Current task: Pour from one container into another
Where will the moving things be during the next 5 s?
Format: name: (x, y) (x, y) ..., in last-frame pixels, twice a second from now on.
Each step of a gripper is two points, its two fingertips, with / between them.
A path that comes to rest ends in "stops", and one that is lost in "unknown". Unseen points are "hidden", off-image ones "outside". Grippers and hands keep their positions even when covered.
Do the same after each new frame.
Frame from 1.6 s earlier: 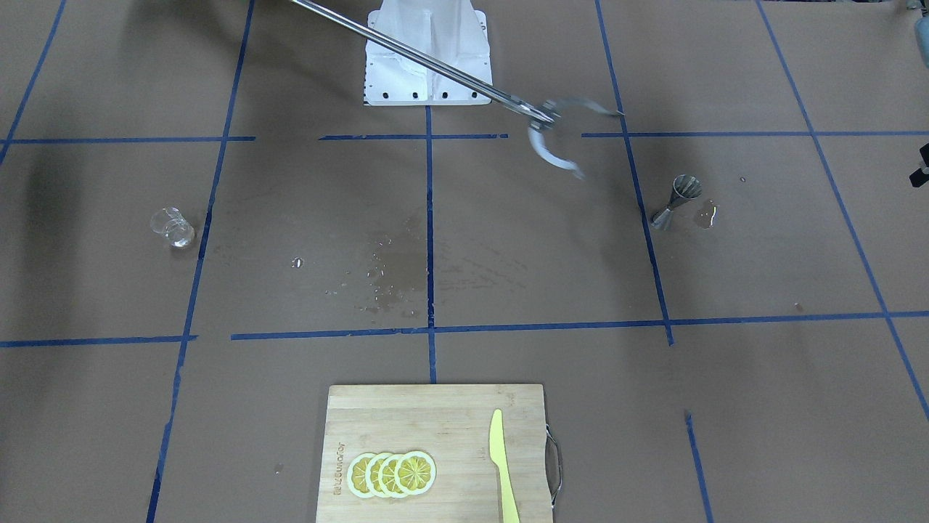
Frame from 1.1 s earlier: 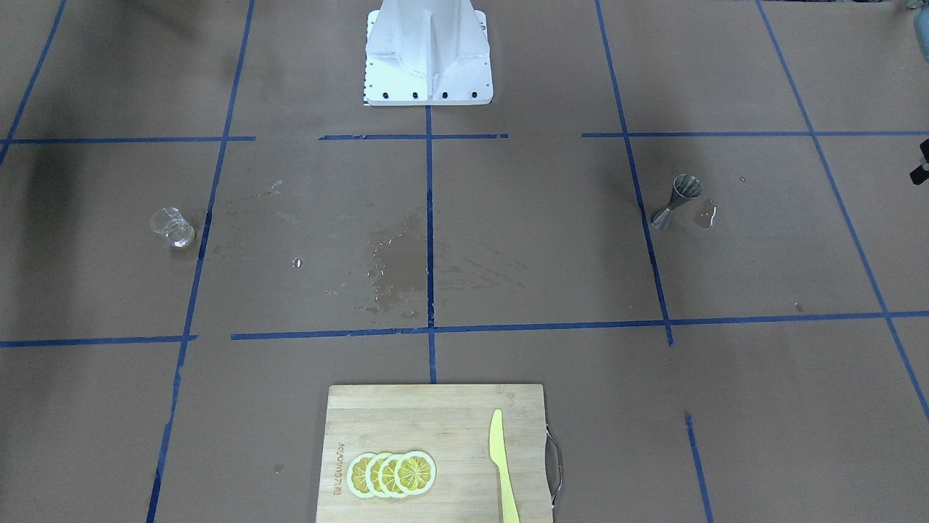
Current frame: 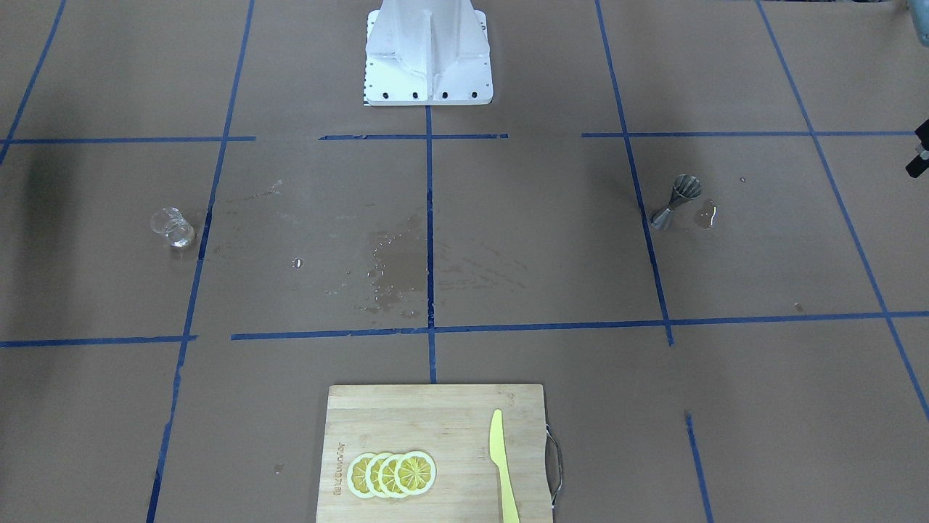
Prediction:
robot's left gripper: outside/(912, 174) (901, 209)/(837, 189) (806, 212)/(749, 200) (754, 195)/(703, 191) (726, 182)/(677, 182) (717, 177)/(668, 178) (707, 189)/(661, 192) (700, 202)/(659, 205) (708, 207)/(666, 212) (696, 213)/(661, 217) (686, 217)/(668, 219)

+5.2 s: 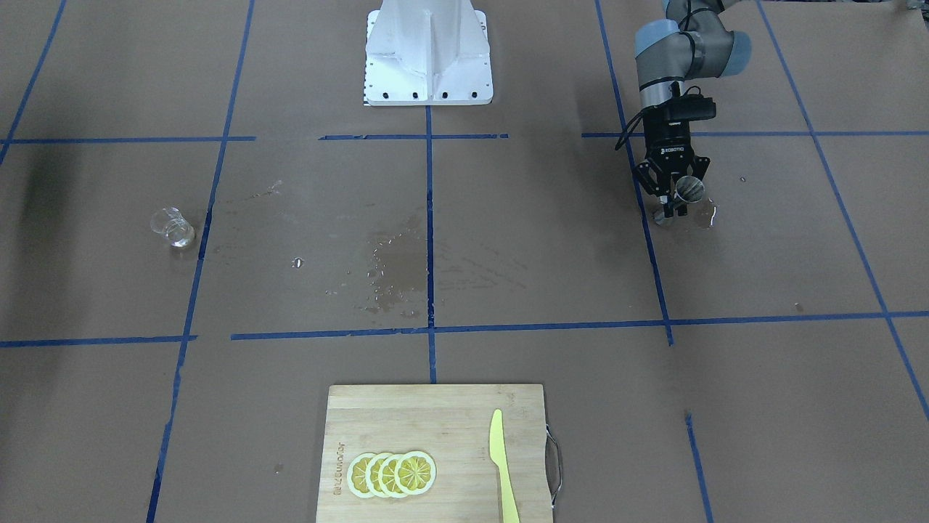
robot's right gripper: outside outside (57, 223)/outside (152, 216)/(92, 237) (183, 199)/(125, 211) (198, 180)/(145, 186) (191, 194)/(139, 198) (204, 203)/(153, 206) (202, 212)/(152, 214) (203, 236)/(153, 236) (202, 246)/(155, 246)

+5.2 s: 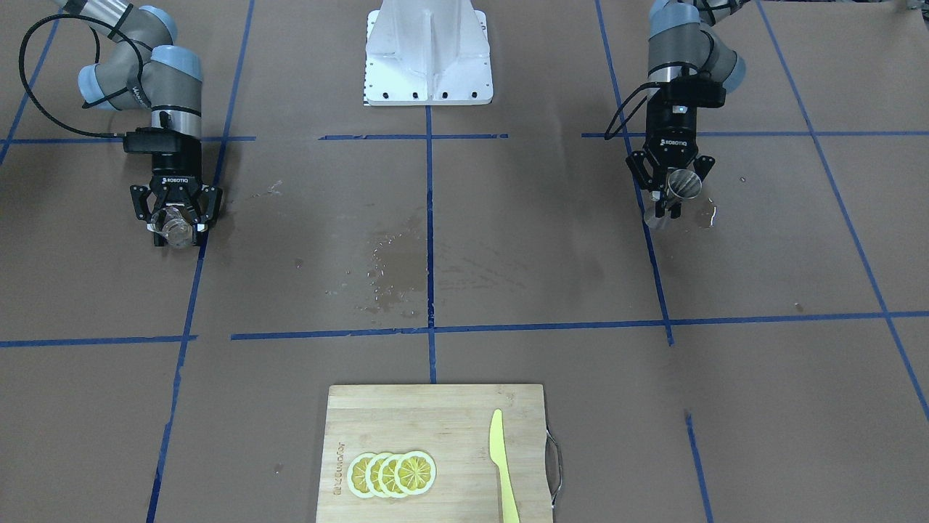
steel jigger: (671, 199) (625, 210) (580, 220) (534, 229) (490, 227) (446, 226) (427, 218) (421, 218) stops
small clear glass beaker: (173, 228) (207, 231) (242, 233) (277, 232) (318, 210) (359, 188) (376, 183) (383, 178) (384, 172) stops
robot's left gripper: (674, 218)/(662, 217) (670, 218)/(657, 217) (608, 224)/(595, 222) (533, 254)/(521, 251) (467, 264)/(455, 260) (444, 246)/(433, 243) (427, 238)/(416, 234) (421, 237)/(410, 233) stops
robot's right gripper: (198, 249)/(157, 248) (192, 252)/(162, 252) (220, 262)/(185, 265) (304, 256)/(268, 262) (356, 222)/(319, 226) (378, 214)/(341, 216) (384, 215)/(349, 215) (386, 211)/(356, 212) (382, 205)/(354, 204) (380, 199)/(356, 195) (375, 200)/(355, 195)

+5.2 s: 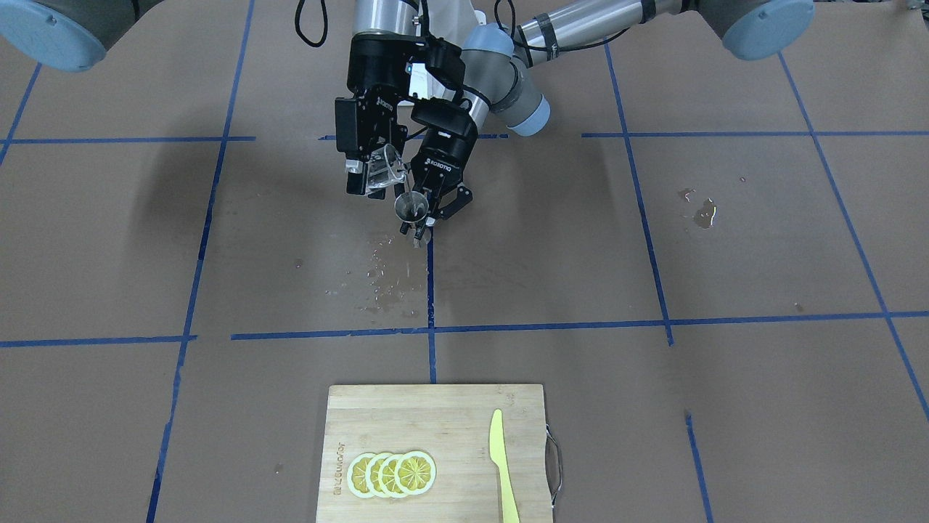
steel jigger: (415, 219) (415, 219) (414, 218) (414, 218) (412, 216) (436, 210) (484, 204) (598, 200) (699, 198) (716, 207) (719, 211)
small clear glass beaker: (382, 170) (380, 169) (378, 169) (376, 168) (379, 167) (338, 165) (287, 169) (209, 195) (158, 224) (152, 229) (151, 231)
robot's left gripper: (415, 239)/(404, 234) (415, 238)/(404, 234) (414, 238)/(403, 233) (414, 238)/(403, 233) (413, 236)/(402, 232) (417, 233)/(405, 228) (476, 227)/(464, 222) (586, 222)/(574, 217) (699, 218)/(687, 215) (722, 227)/(711, 225) (718, 230)/(707, 228)
robot's right gripper: (374, 200)/(355, 195) (373, 199)/(357, 195) (370, 199)/(358, 195) (366, 197)/(357, 193) (370, 198)/(355, 192) (361, 202)/(328, 198) (309, 194)/(268, 194) (231, 214)/(192, 216) (179, 251)/(142, 253) (173, 257)/(137, 260) (175, 257)/(139, 260)

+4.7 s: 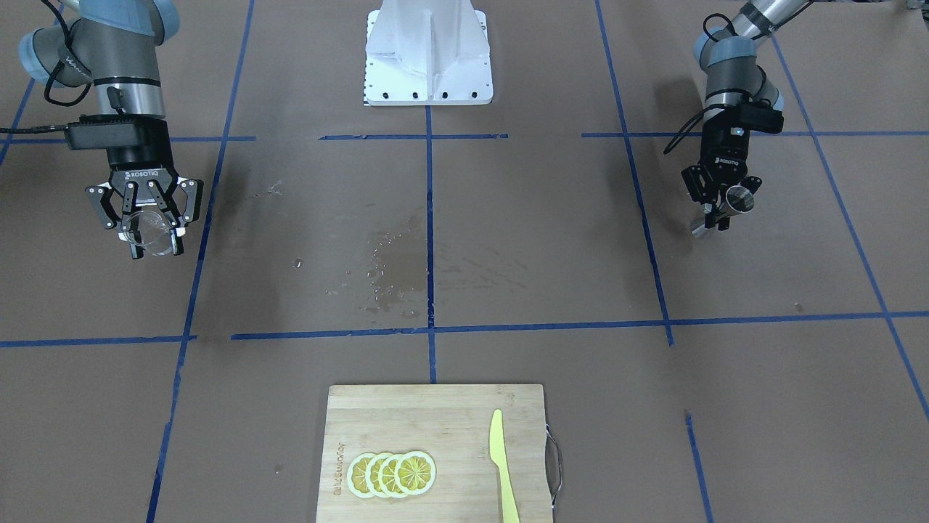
small clear glass beaker: (149, 231) (153, 231) (154, 230) (156, 230) (158, 229) (161, 229) (157, 227) (138, 222) (118, 218) (108, 212) (126, 214)
robot's left gripper: (722, 230)/(711, 228) (716, 229)/(705, 227) (715, 228)/(704, 226) (712, 228)/(702, 226) (711, 228)/(700, 226) (714, 228)/(693, 224) (724, 221)/(678, 211) (737, 181)/(694, 163) (784, 141)/(743, 120) (854, 165)/(807, 143) (895, 198)/(843, 176)
robot's right gripper: (174, 257)/(138, 260) (176, 257)/(140, 260) (177, 256)/(141, 259) (178, 256)/(142, 259) (179, 255)/(143, 258) (181, 254)/(145, 258) (183, 254)/(147, 257) (184, 253)/(148, 257) (168, 252)/(132, 255) (121, 238)/(86, 240) (158, 226)/(127, 228)

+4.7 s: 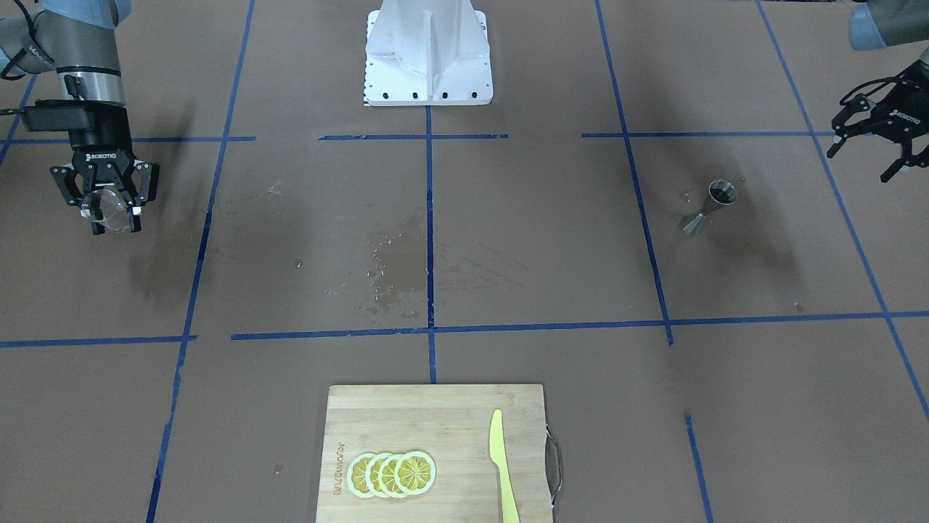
small clear glass beaker: (110, 209) (139, 218) (169, 226) (186, 231) stops
robot's left gripper: (882, 182)/(832, 159) (904, 204)/(849, 182) (905, 206)/(849, 183) (904, 213)/(848, 189) (910, 205)/(853, 183) (928, 196)/(871, 180) outside/(917, 185) outside outside outside outside
robot's right gripper: (133, 234)/(100, 236) (176, 229)/(145, 231) (206, 245)/(167, 248) (210, 241)/(161, 244) (204, 210)/(146, 219) (116, 202)/(52, 215) outside outside outside outside outside

